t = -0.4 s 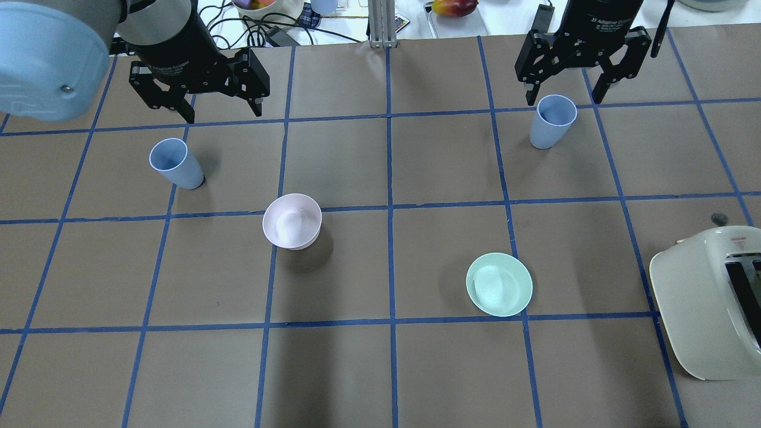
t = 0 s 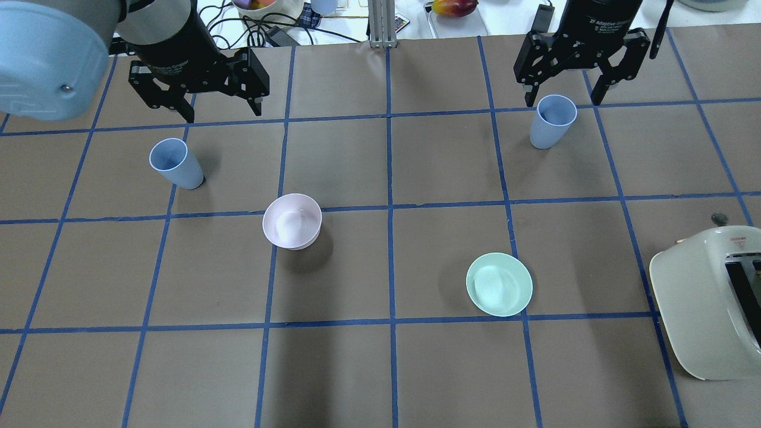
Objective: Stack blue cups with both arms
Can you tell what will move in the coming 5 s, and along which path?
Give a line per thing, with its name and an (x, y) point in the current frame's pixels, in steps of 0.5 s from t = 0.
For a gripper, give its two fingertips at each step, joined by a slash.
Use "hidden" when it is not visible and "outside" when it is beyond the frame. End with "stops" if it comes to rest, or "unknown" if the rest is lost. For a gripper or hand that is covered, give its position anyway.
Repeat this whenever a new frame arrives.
blue cup: (176, 164) (176, 164) (176, 164) (176, 164) (176, 164) (236, 169) (328, 176) (367, 193) (376, 216) (384, 239) (386, 245)
blue cup: (552, 121) (552, 121) (552, 121) (552, 121) (552, 121) (552, 121) (552, 121) (552, 121) (552, 121) (552, 121) (523, 138)
robot's left gripper: (195, 117)/(256, 110) (195, 117)/(255, 109) (180, 133)/(231, 124) (156, 155)/(201, 154) (168, 158)/(197, 159) (215, 152)/(217, 152) (336, 146)/(338, 146) (403, 214)/(405, 214) (400, 234)/(415, 230) (334, 171)/(385, 160) (216, 117)/(278, 109)
robot's right gripper: (530, 104)/(591, 102) (529, 103)/(590, 102) (530, 102)/(590, 101) (536, 91)/(596, 90) (566, 79)/(617, 78) (575, 95)/(620, 97) (568, 109)/(611, 111) (562, 125)/(603, 128) (551, 128)/(584, 132) (565, 127)/(569, 128) (555, 115)/(557, 115)

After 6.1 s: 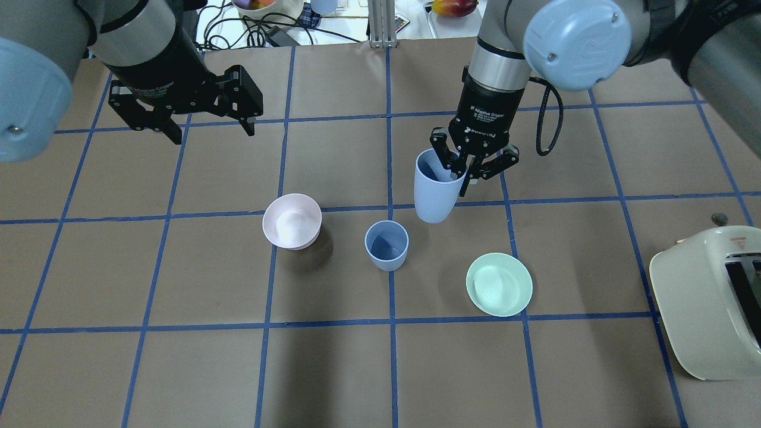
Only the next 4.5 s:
blue cup: (438, 187) (420, 203) (402, 218) (392, 225) (387, 228) (386, 234) stops
robot's right gripper: (457, 191)/(460, 192) (427, 215)/(430, 216) (417, 229)/(420, 230) (409, 233)/(411, 234) (405, 233)/(409, 235) (394, 223)/(427, 233) (439, 170)/(488, 180) (488, 142)/(540, 146) (514, 135)/(572, 137) (528, 139)/(590, 138)

